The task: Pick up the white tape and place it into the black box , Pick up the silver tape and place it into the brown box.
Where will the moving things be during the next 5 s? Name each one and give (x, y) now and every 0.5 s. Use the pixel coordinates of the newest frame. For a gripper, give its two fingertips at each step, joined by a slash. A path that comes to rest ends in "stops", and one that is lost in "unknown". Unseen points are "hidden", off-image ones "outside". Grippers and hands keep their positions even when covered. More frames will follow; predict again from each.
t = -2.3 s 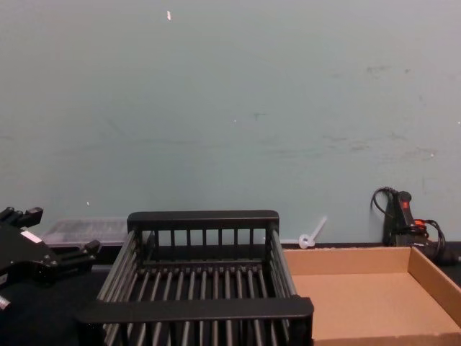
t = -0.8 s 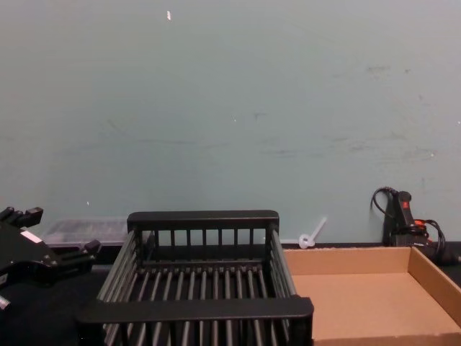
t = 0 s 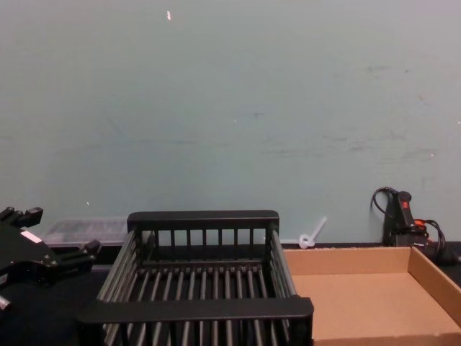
white tape roll: hidden hidden hidden hidden hidden (418, 324) (383, 305) (343, 283) (304, 262) (267, 255) (240, 249)
right gripper: outside outside outside outside outside (437, 306)/(443, 298) (400, 285)/(407, 278) (359, 262)/(365, 254) (317, 240)/(324, 232) (281, 233)/(287, 227) (253, 228)/(259, 222)

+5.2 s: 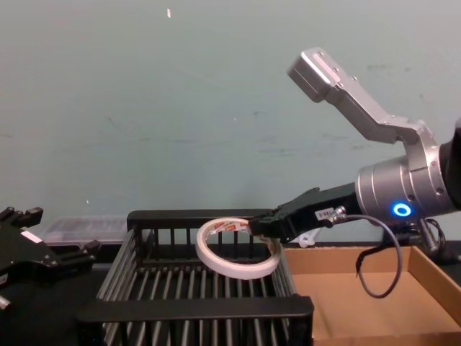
white tape roll: (238, 248) (239, 266) (238, 308) stops
right gripper: (251, 226)/(258, 221) (249, 229)/(260, 220) (240, 235)/(266, 214) (235, 239)/(272, 210) (241, 236)/(277, 208) (276, 226)/(311, 199) (323, 259)/(355, 224) (358, 307)/(379, 266) (350, 345)/(355, 321) (336, 345)/(339, 345) (324, 345)/(326, 345)

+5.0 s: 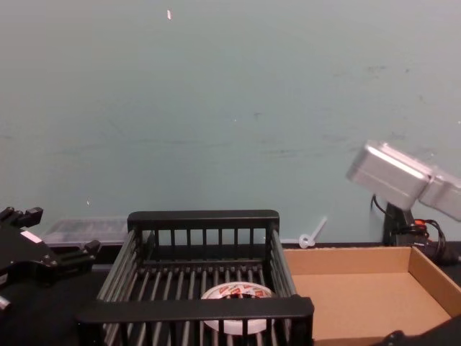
right gripper: (324, 345)/(326, 345) (314, 345)/(315, 345) (306, 345)/(308, 345) (303, 345)/(304, 345) (303, 345)/(304, 345) (303, 345)/(304, 345) (303, 345)/(304, 345) (308, 345)/(309, 345) (328, 345)/(331, 345) (356, 321)/(362, 318) (374, 280)/(382, 270)

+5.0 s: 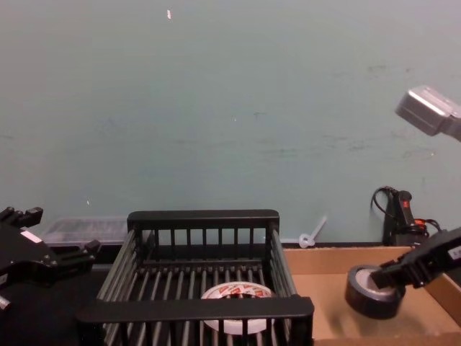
silver tape roll: (375, 292) (374, 296) (374, 296) (363, 302) stops
right gripper: (374, 280)/(382, 270) (373, 285)/(382, 277) (372, 285)/(382, 277) (364, 291)/(386, 272) (359, 296)/(393, 268) (372, 280)/(412, 252) (386, 264)/(431, 235) (392, 261)/(439, 233) (393, 268)/(441, 241) (394, 275)/(442, 249) (395, 276)/(442, 251)

